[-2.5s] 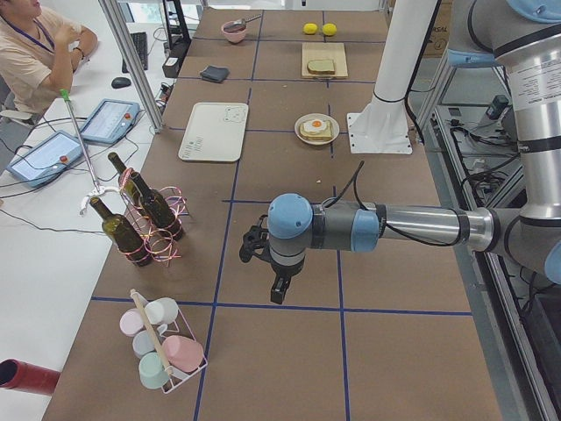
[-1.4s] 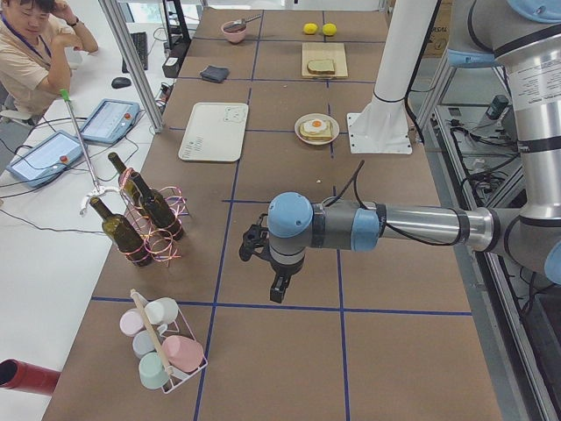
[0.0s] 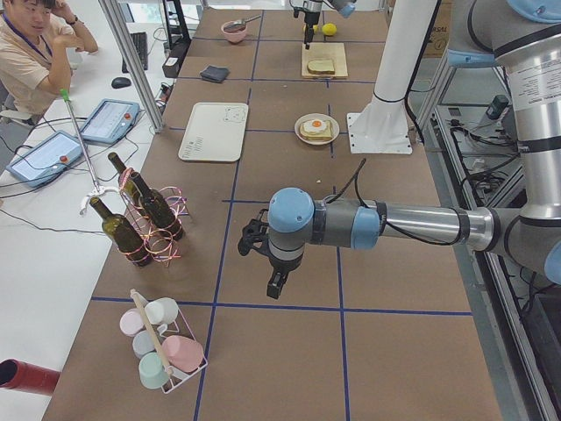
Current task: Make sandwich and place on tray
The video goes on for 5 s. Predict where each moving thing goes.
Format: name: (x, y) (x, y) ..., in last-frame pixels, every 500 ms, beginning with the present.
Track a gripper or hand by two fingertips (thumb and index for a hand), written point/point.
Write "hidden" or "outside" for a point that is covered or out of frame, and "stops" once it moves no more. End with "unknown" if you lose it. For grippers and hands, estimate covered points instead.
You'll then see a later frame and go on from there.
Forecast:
plain bread slice: (321, 67) (321, 67) (321, 67) (321, 67) (321, 67) (321, 67) (319, 72) (316, 85) (314, 99) (315, 115) (315, 123)
hand on the left: (75, 38)/(82, 41) (89, 36)/(96, 37) (103, 34)/(109, 33) (117, 32)/(123, 29) (86, 24)/(93, 25) (66, 22)/(72, 24) (59, 22)/(65, 24) stops
hand on the right: (53, 11)/(46, 4) (55, 8)/(50, 3) (58, 5)/(54, 2) (60, 2)/(58, 0) (65, 21)/(59, 18) (63, 29)/(57, 25) stops
robot's right gripper: (307, 53)/(306, 48) (313, 60)/(311, 55) (317, 64)/(315, 60) (318, 66)/(317, 62) (319, 66)/(317, 63) (318, 65)/(318, 65) (320, 62)/(320, 61) (315, 71)/(315, 71) (313, 97)/(313, 97) (315, 112)/(315, 112) (312, 114)/(311, 112)

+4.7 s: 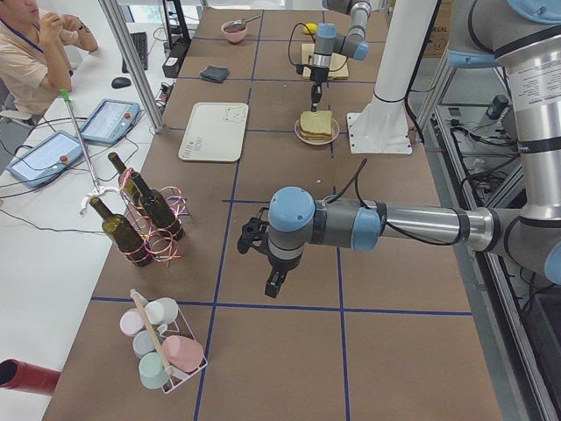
plain bread slice: (316, 122) (315, 123) (315, 124) (315, 124) (315, 124) (315, 124) (315, 124) (316, 123) (318, 122) (320, 121) (294, 116)
round white plate: (316, 129) (316, 129) (316, 129) (316, 129) (316, 129) (316, 129) (316, 129) (317, 128) (319, 128) (320, 127) (295, 122)
bread slice with fried egg: (316, 130) (316, 130) (316, 130) (316, 130) (316, 130) (316, 130) (316, 130) (317, 129) (319, 128) (320, 127) (294, 122)
hand on the left: (57, 20)/(63, 23) (62, 21)/(69, 23) (66, 22)/(72, 23) (65, 21)/(72, 22) (64, 20)/(71, 21) (63, 19)/(69, 21) (60, 20)/(66, 21) (52, 19)/(55, 17) (44, 17)/(43, 13) (35, 15)/(31, 8) (44, 17)/(44, 13)
hand on the right: (61, 25)/(56, 20) (65, 28)/(59, 23) (67, 29)/(61, 24) (67, 27)/(61, 22) (67, 26)/(62, 20) (66, 24)/(63, 17) (66, 19)/(65, 10) (66, 19)/(64, 11) (66, 20)/(63, 12) stops
robot's left gripper: (274, 292)/(288, 263) (272, 284)/(286, 256) (248, 265)/(268, 241) (221, 231)/(246, 213) (247, 183)/(265, 163) (283, 162)/(290, 141) (307, 154)/(308, 140) (314, 152)/(314, 141) (324, 150)/(324, 142) (324, 145)/(324, 144) (315, 141)/(315, 140)
robot's right gripper: (315, 114)/(314, 114) (306, 110)/(305, 106) (280, 84)/(279, 75) (275, 42)/(271, 33) (289, 13)/(285, 5) (297, 6)/outside stops

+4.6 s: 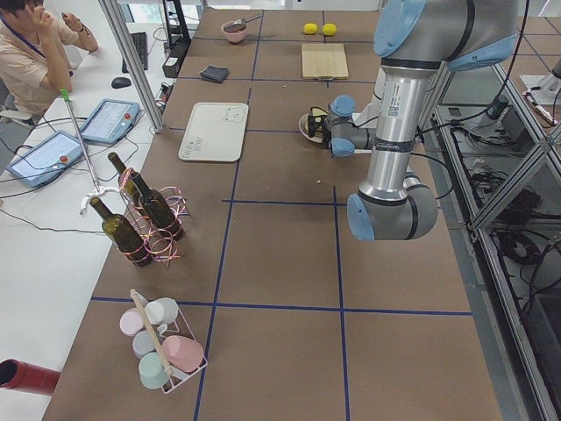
plain bread slice: (320, 121) (290, 115) (261, 110) (235, 108) (221, 113) (219, 119) stops
round white plate: (320, 127) (291, 121) (262, 115) (236, 113) (222, 118) (219, 125) stops
bread slice with fried egg: (320, 127) (290, 121) (261, 115) (235, 113) (221, 119) (219, 126) stops
hand on the left: (34, 15)/(30, 8) (46, 17)/(46, 14) (58, 19)/(62, 20) (63, 21)/(69, 23) (61, 22)/(67, 23) (60, 21)/(67, 23) (60, 21)/(67, 23) (59, 20)/(66, 22) (58, 19)/(64, 20) (58, 18)/(64, 18) (58, 17)/(63, 15)
robot's left gripper: (324, 144)/(324, 143) (312, 140)/(312, 140) (274, 129)/(274, 128) (231, 126)/(231, 125) (220, 136)/(220, 136) (214, 140)/(218, 129) (227, 155)/(237, 138) (244, 197)/(258, 178) (256, 262)/(271, 237) (278, 302)/(288, 273) (278, 306)/(287, 275)

